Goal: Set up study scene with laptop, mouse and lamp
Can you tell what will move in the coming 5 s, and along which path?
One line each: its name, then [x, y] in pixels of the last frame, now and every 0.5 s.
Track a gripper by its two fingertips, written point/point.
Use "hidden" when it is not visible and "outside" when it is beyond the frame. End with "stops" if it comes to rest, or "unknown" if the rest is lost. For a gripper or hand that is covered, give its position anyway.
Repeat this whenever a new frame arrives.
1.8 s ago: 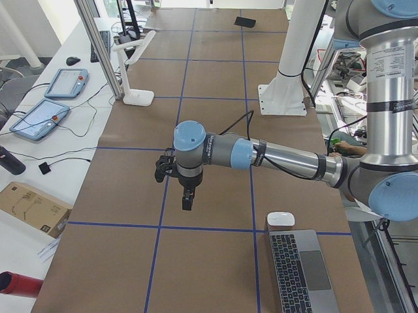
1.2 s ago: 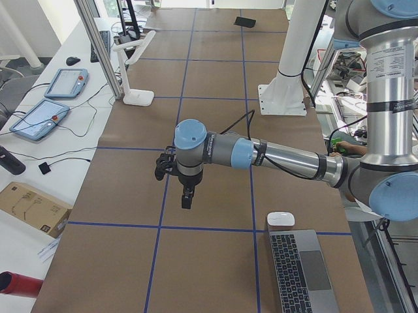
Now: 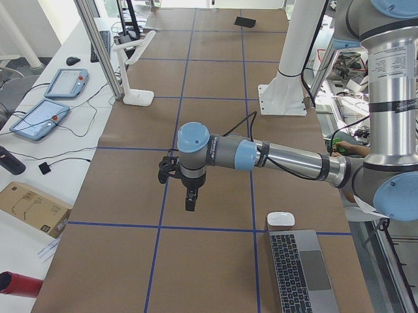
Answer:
grey laptop: [299, 273] [299, 273] [299, 273] [299, 273] [299, 273] [299, 273] [299, 273] [299, 273] [297, 272] [279, 267] [239, 239]
robot's left gripper: [192, 209]/[196, 187] [203, 220]/[205, 197] [238, 252]/[226, 227] [267, 258]/[243, 241] [275, 260]/[248, 251] [283, 261]/[255, 257] [284, 265]/[258, 262] [285, 263]/[261, 261] [279, 259]/[271, 259] [263, 247]/[261, 247] [229, 223]/[228, 223]
robot's right gripper: [213, 5]/outside [214, 6]/[210, 1] [214, 7]/[210, 2] [216, 8]/[211, 3] [218, 8]/[213, 4] stops

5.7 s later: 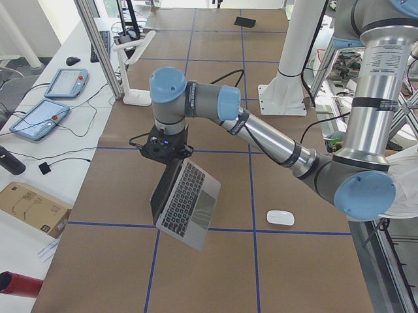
grey laptop: [185, 201] [182, 149] [186, 128] [190, 110] [192, 95] [187, 95] [183, 95] [181, 95] stops
robot's left gripper: [174, 162]/[173, 161] [171, 113]/[170, 112] [187, 78]/[186, 78] [186, 63]/[185, 63] [179, 65]/[178, 64] [173, 65]/[173, 65] [169, 68]/[169, 68] [168, 70]/[167, 70] [171, 73]/[163, 71] [175, 72]/[164, 69] [186, 85]/[175, 80]

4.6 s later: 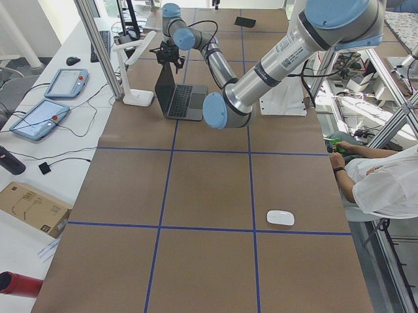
robot's left gripper: [177, 73]/[165, 70] [187, 90]/[176, 84] [191, 122]/[182, 110] [194, 154]/[192, 137] [200, 178]/[205, 159] [202, 180]/[207, 161] [201, 172]/[206, 153] [201, 168]/[206, 149] [201, 165]/[206, 146] [201, 163]/[206, 144] [202, 160]/[206, 141]
robot's right gripper: [217, 10]/[214, 6] [216, 10]/[213, 6] [217, 10]/[214, 7] [221, 13]/[216, 10] [231, 16]/[224, 14] [239, 16]/[232, 17] [238, 17]/[231, 18] [241, 18]/[235, 20] [242, 18]/[236, 20] stops

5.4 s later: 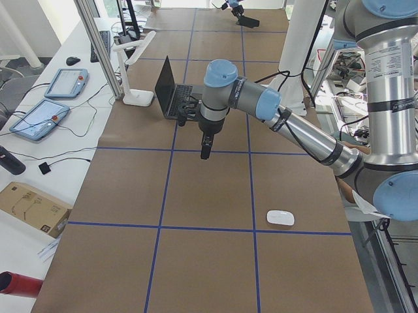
black mouse pad: [248, 22] [249, 22] [249, 21] [244, 20] [226, 20] [217, 26] [208, 33] [202, 42] [201, 54] [197, 63] [194, 69]
robot's right gripper: [245, 18]/[241, 20] [245, 19]/[243, 20] [246, 20]/[246, 20] [241, 17]/[241, 17] [225, 9]/[225, 9] [214, 7]/[214, 7] [206, 22]/[206, 22] [201, 37]/[201, 37] [196, 49]/[196, 49] [187, 56]/[187, 56] [183, 61]/[183, 61]

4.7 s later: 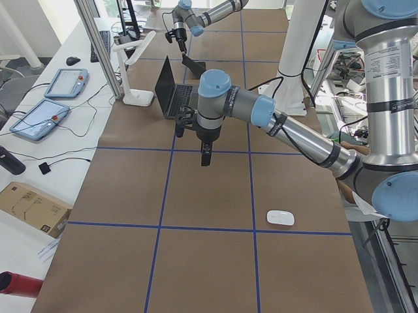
robot's left gripper: [204, 165]/[205, 145] [204, 165]/[205, 145] [204, 164]/[205, 144] [204, 164]/[205, 144] [205, 165]/[205, 145] [208, 166]/[208, 146] [213, 169]/[212, 149] [222, 179]/[223, 159] [238, 202]/[238, 181] [240, 214]/[241, 193] [244, 219]/[245, 199]
robot's right gripper: [185, 59]/[185, 59] [182, 63]/[183, 64] [177, 62]/[179, 65] [175, 59]/[177, 62] [184, 50]/[187, 52] [197, 39]/[200, 39] [204, 28]/[205, 26] [203, 20]/[202, 18] [204, 14]/[202, 11] [209, 12]/[205, 8] [209, 11]/[205, 7]

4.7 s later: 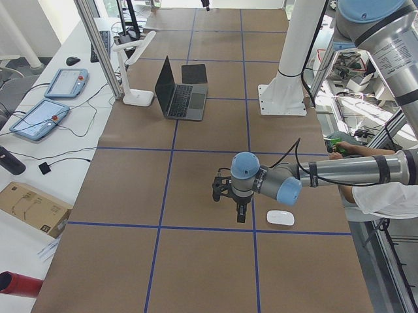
white computer mouse: [280, 218] [280, 218] [280, 218] [280, 218] [280, 218] [280, 218] [280, 217] [280, 216] [280, 215] [278, 206] [272, 189]
robot's left gripper: [240, 218]/[242, 197] [251, 220]/[251, 199] [260, 221]/[259, 201] [267, 224]/[267, 205] [271, 225]/[272, 206] [275, 225]/[276, 207] [278, 227]/[280, 208] [281, 225]/[282, 209] [281, 223]/[282, 209] [279, 216]/[279, 203] [273, 196]/[274, 183]

